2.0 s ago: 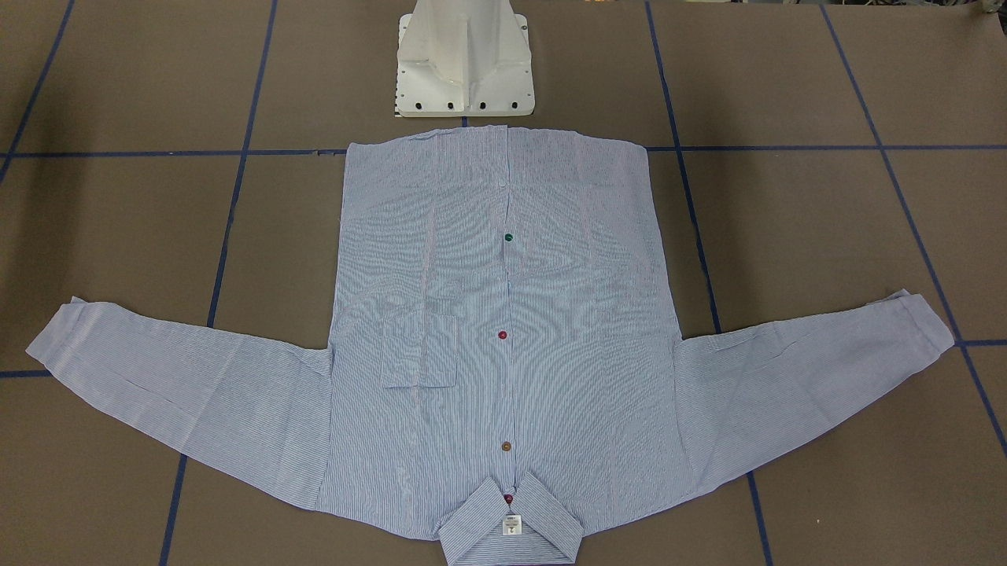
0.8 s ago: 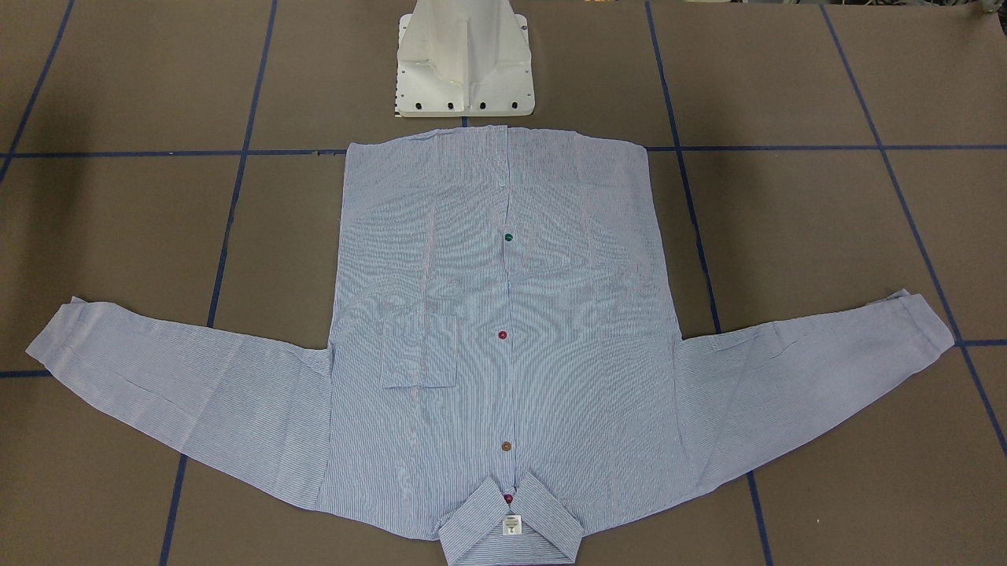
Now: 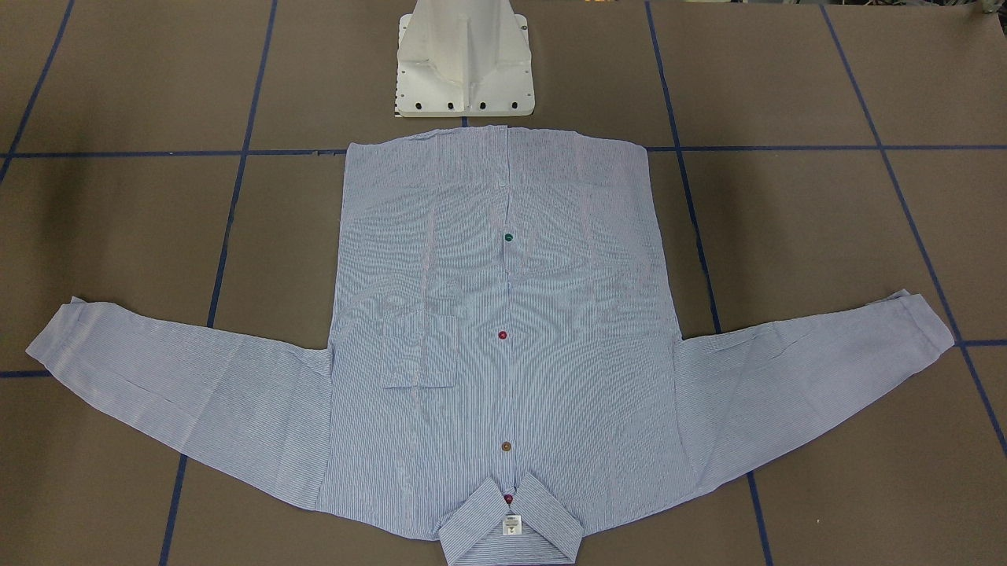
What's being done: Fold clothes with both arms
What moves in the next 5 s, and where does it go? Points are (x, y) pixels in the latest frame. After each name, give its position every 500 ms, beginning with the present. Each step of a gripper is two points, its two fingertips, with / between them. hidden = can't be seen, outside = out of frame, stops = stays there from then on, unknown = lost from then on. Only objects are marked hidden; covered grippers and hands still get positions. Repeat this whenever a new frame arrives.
light blue striped shirt: (500, 354) (500, 354) (500, 354) (500, 354) (499, 354) (499, 354) (500, 355) (507, 355) (519, 355) (531, 355) (536, 355)
robot's right gripper: outside (40, 290)/outside (72, 294)/(18, 297) (93, 303)/(50, 303) (91, 310)/(53, 309) (85, 312)/(53, 312) (74, 312)/(74, 312) (88, 303)/(88, 303) (237, 327)/(237, 327) (450, 351)/(449, 351) (566, 344)/(565, 344)

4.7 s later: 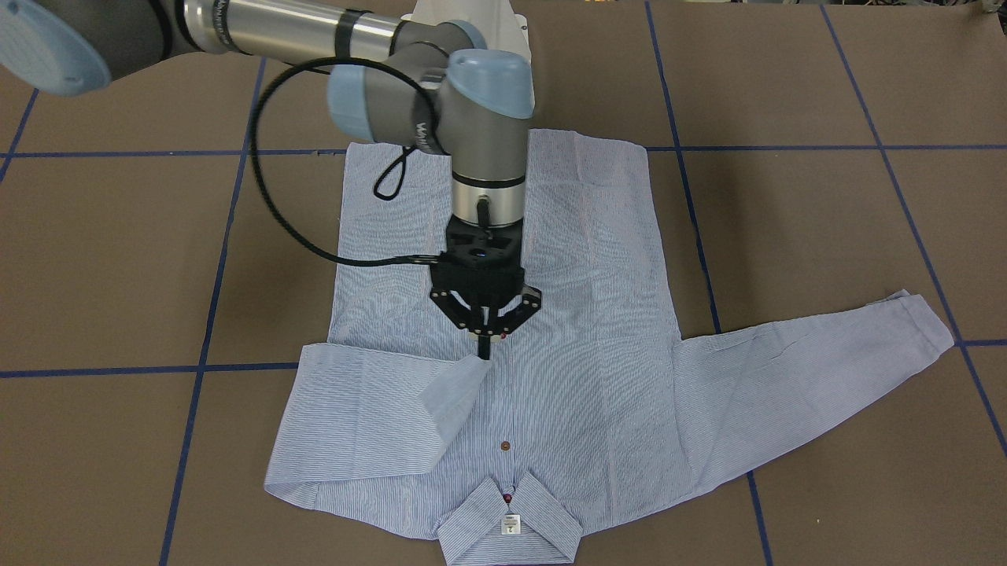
robot's left gripper: outside outside outside outside outside outside/(988, 276) (987, 301)/(930, 287) (958, 297)/(906, 287) (936, 299)/(894, 290) (920, 301)/(887, 294) (908, 302)/(891, 299)
robot's right gripper: (500, 360)/(500, 359) (587, 333)/(587, 333) (624, 320)/(601, 318) (629, 341)/(561, 334) (515, 369)/(436, 369) (263, 360)/(175, 378) (75, 297)/outside (33, 276)/outside stops

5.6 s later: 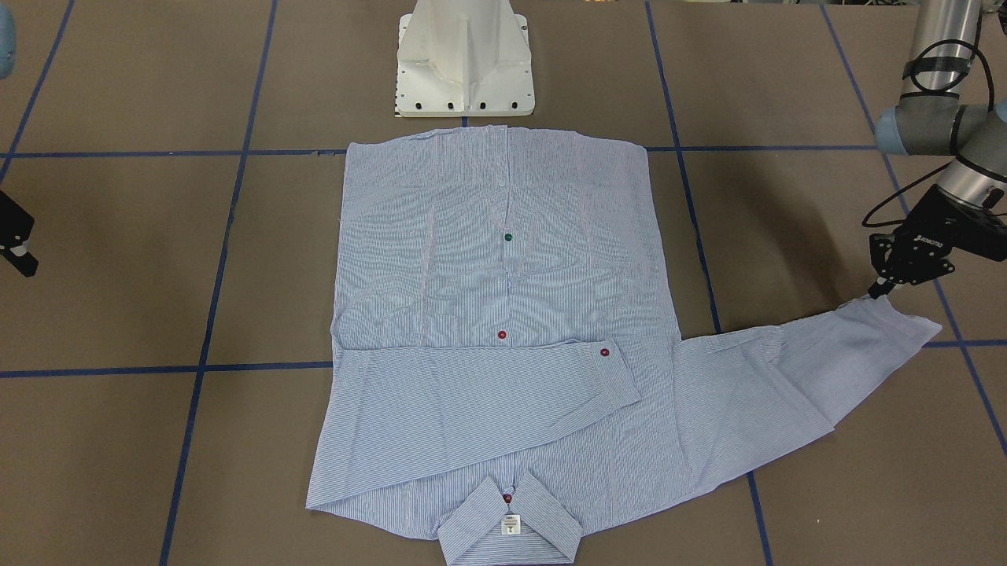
light blue striped shirt: (538, 355) (532, 355) (523, 354) (511, 350) (503, 347) stops
robot's left gripper: (874, 299)/(872, 299) (825, 316)/(823, 315) (631, 318)/(630, 317) (512, 325)/(510, 324) (461, 340)/(459, 340) (434, 317)/(431, 316) (429, 302)/(396, 289) (483, 279)/(426, 255) (581, 219)/(525, 194) (661, 180)/(607, 162) (656, 151)/(608, 142)
robot's right gripper: (31, 272)/outside (30, 271)/outside (31, 271)/outside (31, 271)/outside (31, 271)/outside (31, 271)/outside (33, 271)/outside (106, 257)/(23, 273) (226, 207)/(157, 214) (271, 144)/(211, 145) (297, 128)/(242, 127)

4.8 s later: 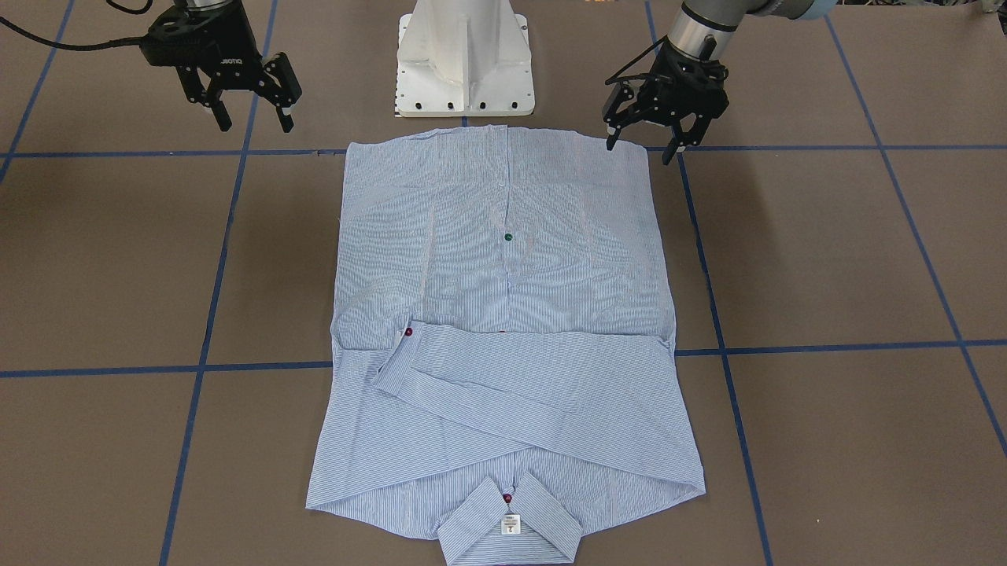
robot's left gripper: (660, 160)/(610, 147) (656, 149)/(613, 142) (658, 153)/(618, 150) (649, 149)/(617, 147) (650, 149)/(621, 147) (647, 150)/(620, 148) (646, 151)/(620, 149) (643, 152)/(621, 150) (631, 151)/(630, 151) (622, 147)/(621, 147) (618, 146)/(617, 146)
robot's right gripper: (291, 131)/(235, 130) (299, 127)/(244, 126) (300, 128)/(245, 126) (301, 128)/(246, 126) (301, 128)/(246, 127) (301, 128)/(245, 127) (301, 129)/(245, 128) (301, 129)/(245, 128) (304, 129)/(249, 128) (330, 131)/(283, 128) (364, 150)/(326, 144)

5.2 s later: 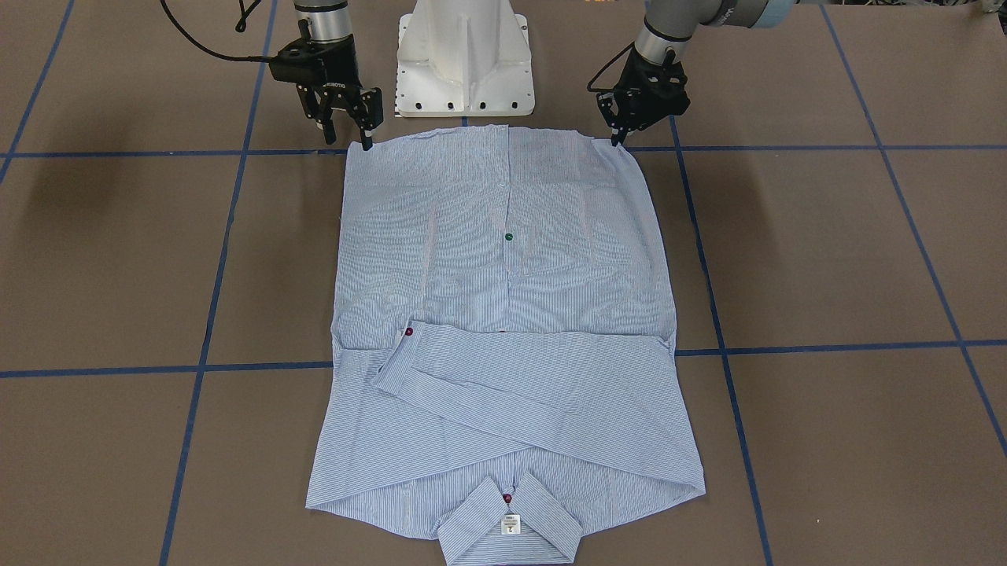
light blue striped shirt: (503, 347) (503, 347) (503, 347) (503, 347) (503, 347) (503, 341) (500, 308) (497, 275) (495, 248) (501, 274) (507, 297)
robot's left gripper: (616, 145)/(615, 145) (614, 146)/(613, 145) (614, 146)/(613, 146) (614, 145)/(613, 145) (613, 145)/(612, 145) (598, 119)/(597, 119) outside (619, 7)/(618, 6) (624, 130)/(623, 130) (632, 211)/(631, 211) (633, 242)/(632, 242)
robot's right gripper: (367, 152)/(332, 146) (362, 158)/(335, 153) (366, 157)/(344, 152) (364, 159)/(343, 154) (355, 159)/(352, 158) (350, 144)/(349, 144) (306, 54)/(305, 54) (295, 54)/(294, 54) (327, 148)/(327, 148) (333, 245)/(333, 245) (378, 304)/(377, 303)

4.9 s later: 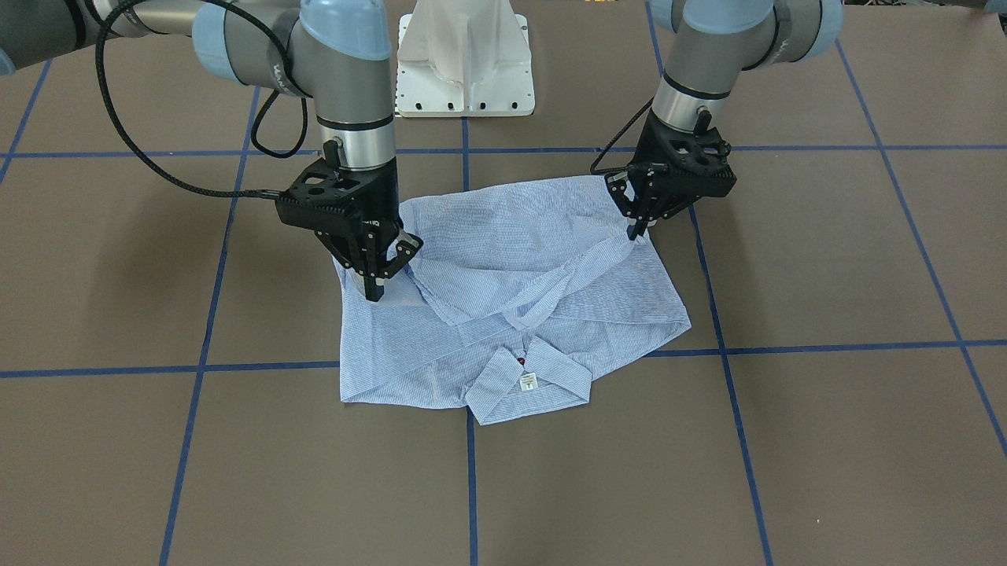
robot's left gripper: (634, 237)/(633, 237) (634, 266)/(633, 266) (645, 268)/(644, 268) (643, 255)/(641, 255) (649, 270)/(647, 269) (670, 315)/(669, 315) (686, 334)/(685, 334) (698, 323)/(665, 317) (717, 261)/(661, 246) (667, 217)/(617, 209) (658, 215)/(623, 211)
robot's right gripper: (373, 297)/(372, 297) (381, 339)/(381, 339) (374, 358)/(373, 358) (400, 323)/(399, 323) (388, 355)/(387, 355) (366, 379)/(365, 379) (360, 379)/(359, 379) (380, 378)/(346, 376) (354, 356)/(283, 357) (336, 347)/(265, 348) (337, 346)/(266, 348)

